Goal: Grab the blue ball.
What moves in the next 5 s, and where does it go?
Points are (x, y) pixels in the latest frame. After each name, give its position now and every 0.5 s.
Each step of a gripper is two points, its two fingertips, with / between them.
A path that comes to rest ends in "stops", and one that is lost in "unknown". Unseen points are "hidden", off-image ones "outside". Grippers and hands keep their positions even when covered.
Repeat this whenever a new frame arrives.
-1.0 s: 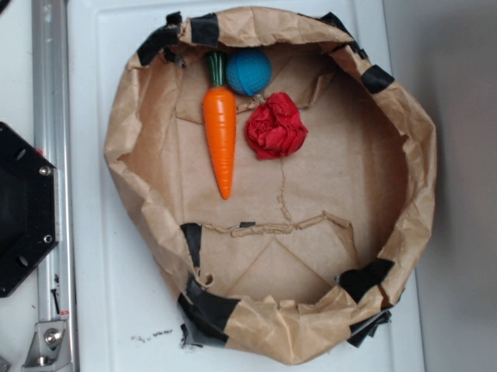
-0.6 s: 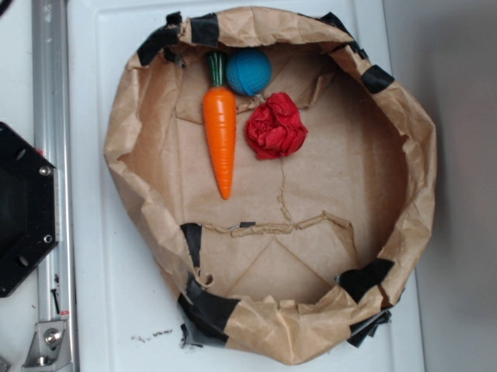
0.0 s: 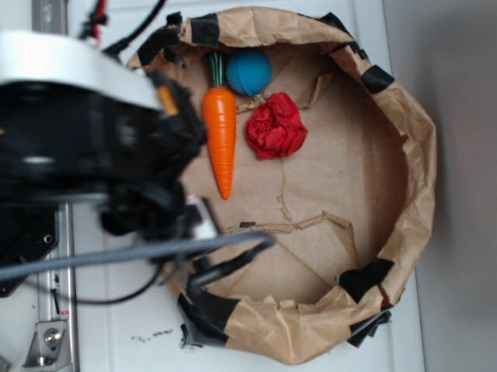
blue ball: (248, 71) hidden hidden hidden hidden hidden (248, 67) hidden (238, 53) hidden hidden
orange toy carrot: (220, 124) (220, 124) (220, 124) (220, 124) (220, 124) (221, 124) (222, 123) (211, 127) (212, 137) (210, 155) (210, 159)
red crumpled paper: (276, 128) hidden (276, 128) (276, 128) (276, 128) (274, 129) (269, 130) (267, 133) (268, 133) (265, 136) (264, 139)
black robot gripper: (144, 136)/(151, 205) (241, 97)/(255, 157) (258, 54)/(278, 106) (253, 54)/(277, 101) (249, 53)/(276, 95) (245, 55)/(274, 95) (242, 58)/(272, 99) (229, 48)/(260, 91) (228, 40)/(259, 84) (235, 38)/(263, 82) (252, 66)/(276, 116)

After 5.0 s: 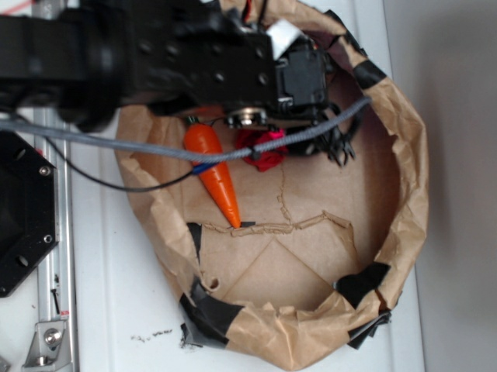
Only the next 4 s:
black robot gripper: (252, 66)/(276, 116) (261, 83)/(283, 138) (254, 64)/(274, 117) (249, 45)/(269, 94) (247, 51)/(266, 96) (252, 68)/(271, 109) (257, 84)/(276, 122) (268, 106)/(285, 142) (301, 151)/(314, 195)

